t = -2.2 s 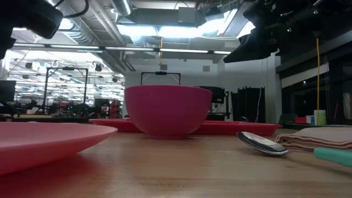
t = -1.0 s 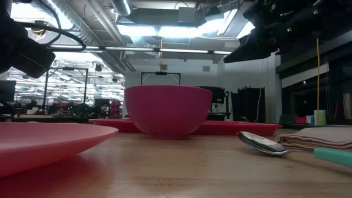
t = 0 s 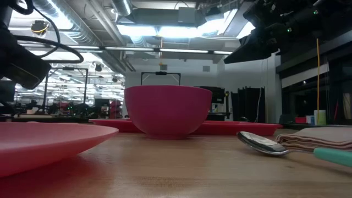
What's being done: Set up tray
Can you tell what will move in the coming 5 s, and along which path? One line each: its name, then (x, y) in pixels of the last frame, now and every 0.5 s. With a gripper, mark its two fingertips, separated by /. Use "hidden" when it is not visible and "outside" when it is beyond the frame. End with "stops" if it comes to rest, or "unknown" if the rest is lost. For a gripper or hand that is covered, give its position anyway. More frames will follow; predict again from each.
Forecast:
pink plate: (23, 143) (26, 141) (30, 139) (35, 117) (39, 74) (39, 65) (48, 29) (88, 28) (118, 41) (124, 52) (125, 68)
robot's left gripper: outside outside outside outside outside outside (23, 10)/(23, 10) (73, 2)/(73, 2) (105, 8)/(105, 8) (115, 6)/(115, 6) (110, 28)/(110, 28)

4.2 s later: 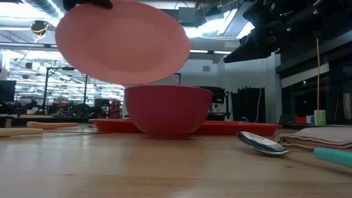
pink plate: (123, 42) (124, 58) (126, 74) (128, 91) (130, 96) (132, 102) (134, 108) (139, 114) (143, 118) (146, 122) (146, 123)
robot's left gripper: (112, 8)/(112, 8) (112, 7)/(112, 7) (113, 40)/(113, 40) (111, 68)/(111, 68) (102, 86)/(102, 86) (101, 91)/(101, 91) (109, 96)/(109, 96) (113, 106)/(113, 106) (113, 111)/(115, 110) (112, 112)/(116, 110) (123, 91)/(125, 90)

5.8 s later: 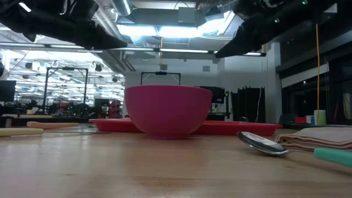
magenta bowl: (168, 110) (168, 110) (168, 110) (168, 110) (168, 110) (170, 107) (176, 100) (176, 92) (176, 84) (177, 80) (181, 83)
robot's left gripper: (127, 45)/(127, 45) (126, 43)/(126, 43) (126, 43)/(126, 43) (126, 43)/(126, 43) (126, 43)/(126, 43) (126, 43)/(126, 43) (126, 43)/(126, 43) (126, 43)/(126, 43) (135, 44)/(134, 43) (150, 52)/(146, 54) (160, 62)/(153, 64)
robot's right gripper: (215, 57)/(215, 57) (208, 54)/(208, 55) (204, 54)/(203, 54) (220, 81)/(207, 78) (216, 97)/(202, 92) (209, 105)/(204, 102) (208, 100)/(207, 100) (202, 73)/(201, 73) (197, 78)/(196, 78) (200, 79)/(199, 79) (205, 80)/(204, 80)

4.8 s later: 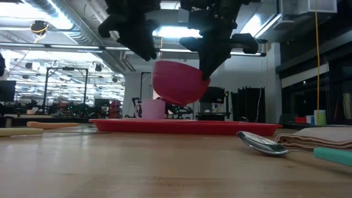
magenta bowl: (180, 83) (182, 83) (179, 82) (176, 81) (172, 80) (166, 78) (158, 78) (154, 93) (150, 105) stops
robot's left gripper: (155, 58)/(149, 60) (160, 69)/(153, 72) (157, 71)/(150, 74) (155, 72)/(155, 72) (152, 73)/(151, 73) (150, 63)/(150, 64) (145, 69)/(144, 69) (143, 87)/(143, 87) (140, 97)/(140, 97) (138, 98)/(138, 98) (138, 99)/(138, 99)
robot's right gripper: (203, 80)/(202, 80) (206, 80)/(205, 79) (206, 79)/(205, 78) (200, 77)/(194, 75) (201, 74)/(193, 71) (208, 25)/(204, 25) (201, 32)/(201, 32) (207, 36)/(206, 36) stops

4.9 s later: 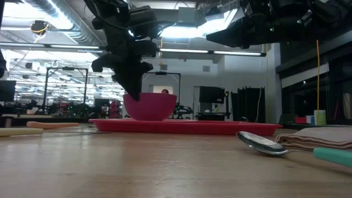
robot's left gripper: (138, 99)/(138, 99) (139, 99)/(137, 99) (142, 97)/(139, 98) (139, 83)/(135, 83) (136, 57)/(136, 57) (128, 46)/(128, 46) (125, 34)/(125, 34) stops
robot's right gripper: (207, 37)/(206, 37) (207, 37)/(206, 38) (207, 37)/(206, 38) (207, 39)/(207, 40) (207, 43)/(207, 43) (209, 50)/(209, 50) (227, 40)/(227, 40) (261, 31)/(260, 31) outside outside outside

